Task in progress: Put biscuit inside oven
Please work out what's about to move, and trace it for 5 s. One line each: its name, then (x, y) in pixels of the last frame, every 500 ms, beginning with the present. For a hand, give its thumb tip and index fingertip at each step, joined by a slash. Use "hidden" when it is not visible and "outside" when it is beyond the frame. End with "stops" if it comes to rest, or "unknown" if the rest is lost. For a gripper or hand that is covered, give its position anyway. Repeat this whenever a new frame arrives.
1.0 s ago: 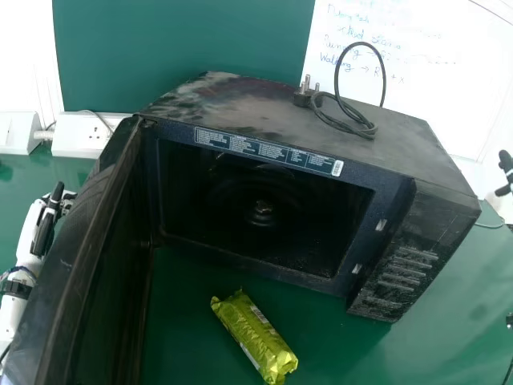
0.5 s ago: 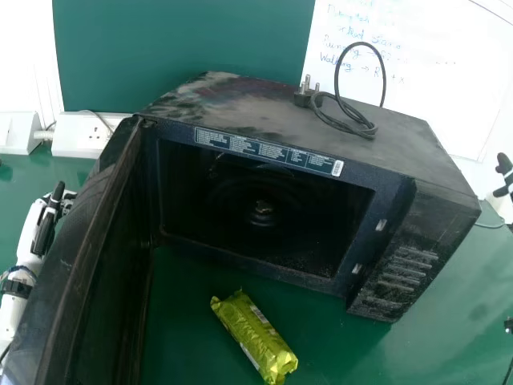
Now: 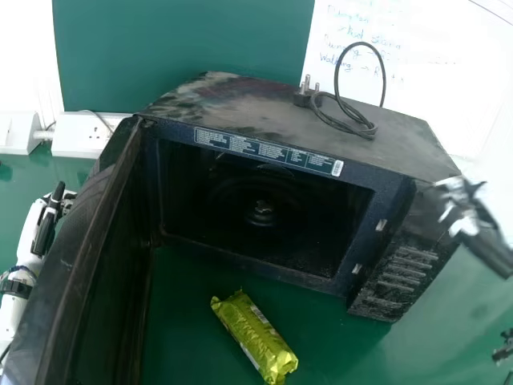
left robot hand: (62, 183)/(83, 197) (62, 183)/(83, 197) (62, 183)/(83, 197) (65, 182)/(85, 196) (69, 181)/(88, 196) (74, 181)/(91, 195) stops
right robot hand: (443, 215)/(424, 192) (350, 256)/(355, 231) (325, 273)/(325, 235) (311, 288)/(318, 248) (300, 303)/(316, 264) (289, 318)/(315, 279) (270, 326)/(303, 285) (249, 318)/(282, 280) (229, 327)/(267, 290) (232, 331)/(274, 298) (234, 335)/(280, 306)

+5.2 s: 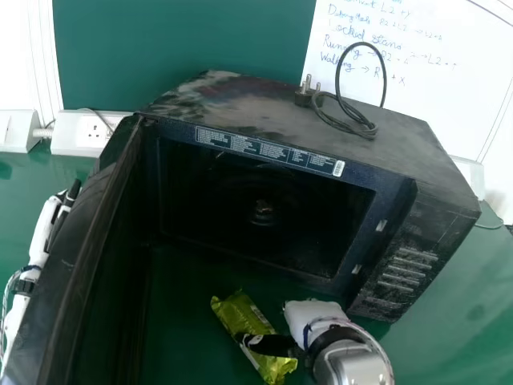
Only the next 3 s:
right robot hand: (235, 337)/(283, 310) (239, 345)/(282, 314) (236, 350)/(276, 317) (235, 348)/(271, 318) (234, 344)/(268, 319) (233, 339)/(267, 319) (232, 334)/(266, 319)

